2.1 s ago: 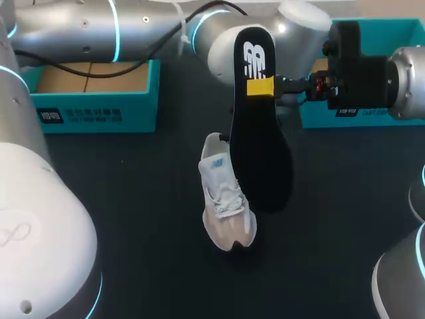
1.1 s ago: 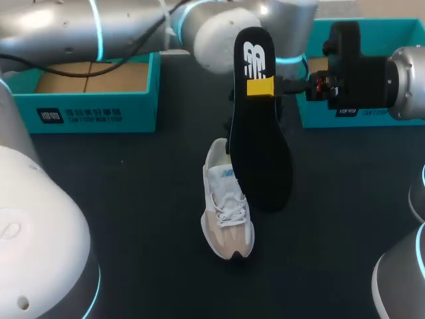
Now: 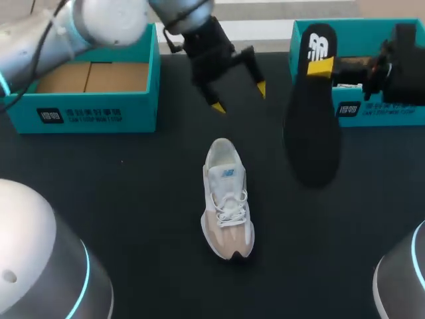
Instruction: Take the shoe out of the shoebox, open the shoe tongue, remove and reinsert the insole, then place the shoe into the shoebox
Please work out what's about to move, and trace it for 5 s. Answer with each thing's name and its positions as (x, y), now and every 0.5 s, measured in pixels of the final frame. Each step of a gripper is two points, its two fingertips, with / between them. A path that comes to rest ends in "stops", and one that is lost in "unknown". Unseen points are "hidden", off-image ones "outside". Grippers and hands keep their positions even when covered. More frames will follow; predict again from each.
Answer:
black and blue insole: (313, 110) (306, 93) (296, 77) (292, 75) (269, 82) (249, 87) (243, 88) (241, 86) (228, 85) (212, 85) (206, 85)
robot's left gripper: (261, 94)/(227, 111) (244, 79)/(215, 102) (228, 77)/(205, 103) (231, 73)/(215, 103) (222, 78)/(218, 107) (232, 74)/(231, 104) (239, 83)/(238, 96) (243, 88)/(243, 90) (223, 84)/(223, 86) (209, 88)/(209, 90) (207, 85)/(207, 87)
robot's right gripper: (308, 72)/(308, 73) (300, 59)/(299, 60) (290, 46)/(290, 46) (286, 44)/(286, 45) (262, 56)/(262, 57) (244, 61)/(244, 62) (238, 62)/(238, 63) (234, 64)/(235, 68) (251, 56)/(256, 82) (278, 64)/(279, 92) (291, 62)/(293, 92)

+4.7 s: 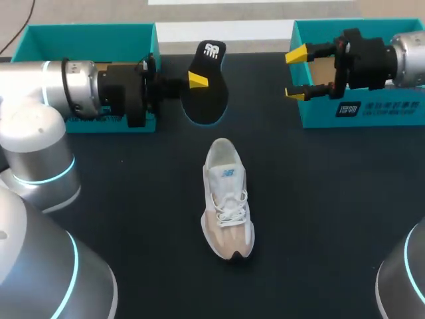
black and blue insole: (206, 85) (206, 85) (207, 84) (208, 83) (208, 81) (209, 85) (211, 91) (213, 97) (214, 105) (215, 111) (216, 108)
robot's left gripper: (207, 86)/(207, 89) (208, 86)/(208, 88) (210, 87)/(210, 90) (207, 84)/(207, 87) (208, 85)/(208, 88) (210, 86)/(209, 88) (211, 84)/(212, 84) (213, 86)/(214, 85) (216, 99)/(216, 97) (217, 96)/(217, 93) (217, 91)/(217, 88)

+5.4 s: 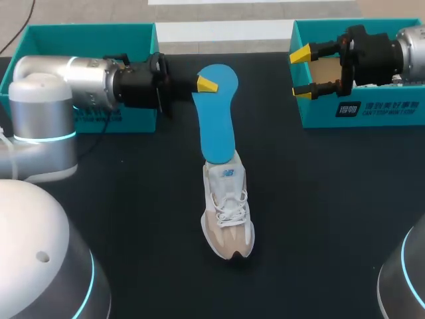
robot's right gripper: (289, 65)/(292, 93) (269, 61)/(284, 88) (240, 59)/(270, 82) (233, 62)/(273, 76) (211, 76)/(255, 77) (202, 79)/(246, 72) (199, 80)/(242, 70) (198, 80)/(242, 71) (206, 79)/(250, 75) (233, 79)/(275, 80) (240, 76)/(276, 84)

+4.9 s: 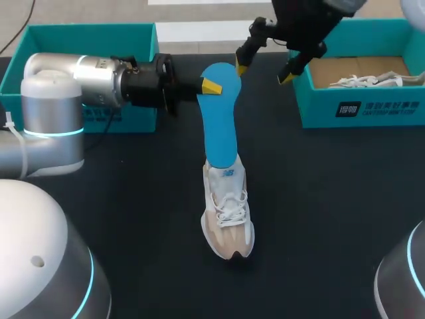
black and blue insole: (220, 112) (220, 112) (220, 112) (220, 112) (220, 112) (220, 111) (219, 105) (215, 83) (211, 74) (208, 69) (206, 69)
robot's left gripper: (220, 95)/(220, 93) (220, 95)/(220, 93) (220, 95)/(220, 93) (220, 95)/(220, 93) (220, 95)/(220, 93) (220, 95)/(220, 93) (219, 90)/(219, 88) (214, 73)/(214, 73) (211, 73)/(211, 73) (209, 73)/(209, 75) (209, 75)/(209, 78)
robot's right gripper: (239, 77)/(276, 83) (242, 80)/(275, 91) (257, 87)/(280, 103) (266, 80)/(280, 102) (273, 81)/(280, 106) (270, 78)/(277, 103) stops

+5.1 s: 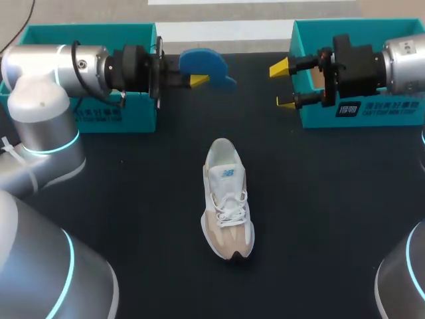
black and blue insole: (206, 68) (206, 83) (206, 84) (206, 85) (211, 89) (216, 85) (222, 84) (225, 84) stops
robot's left gripper: (209, 76)/(209, 79) (207, 87)/(207, 89) (207, 88)/(207, 91) (205, 89)/(205, 91) (212, 94)/(212, 96) (218, 89)/(218, 91) (223, 88)/(223, 90) (226, 88)/(226, 90) (227, 89)/(227, 91) (229, 88)/(229, 92) (215, 71)/(215, 96)
robot's right gripper: (270, 77)/(276, 103) (270, 77)/(276, 103) (270, 77)/(276, 102) (267, 79)/(273, 105) (242, 84)/(250, 109) (229, 95)/(233, 108) (225, 97)/(227, 106) (224, 99)/(225, 106) (224, 102)/(224, 106) stops

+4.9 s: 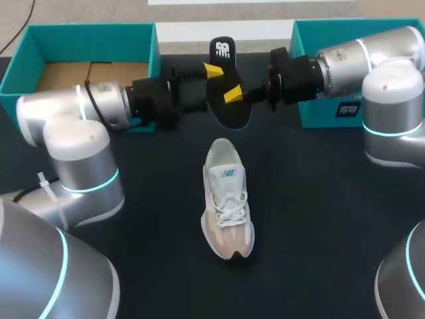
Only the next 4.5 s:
black and blue insole: (227, 85) (228, 80) (230, 71) (232, 73) (234, 76) (235, 84) (234, 87) (229, 95) (224, 103) (220, 109)
robot's left gripper: (220, 74)/(220, 98) (196, 63)/(197, 102) (193, 74)/(193, 112) (195, 75)/(194, 113) (187, 108)/(181, 143) (195, 135)/(185, 167) (197, 147)/(191, 179) (197, 149)/(192, 181) (196, 149)/(193, 181) (196, 147)/(195, 178)
robot's right gripper: (225, 103)/(225, 104) (226, 102)/(226, 103) (227, 99)/(227, 99) (227, 99)/(227, 100) (231, 111)/(231, 111) (231, 115)/(230, 115) (229, 120)/(229, 120) (218, 138)/(217, 137) (215, 137)/(215, 137) (217, 144)/(217, 144)

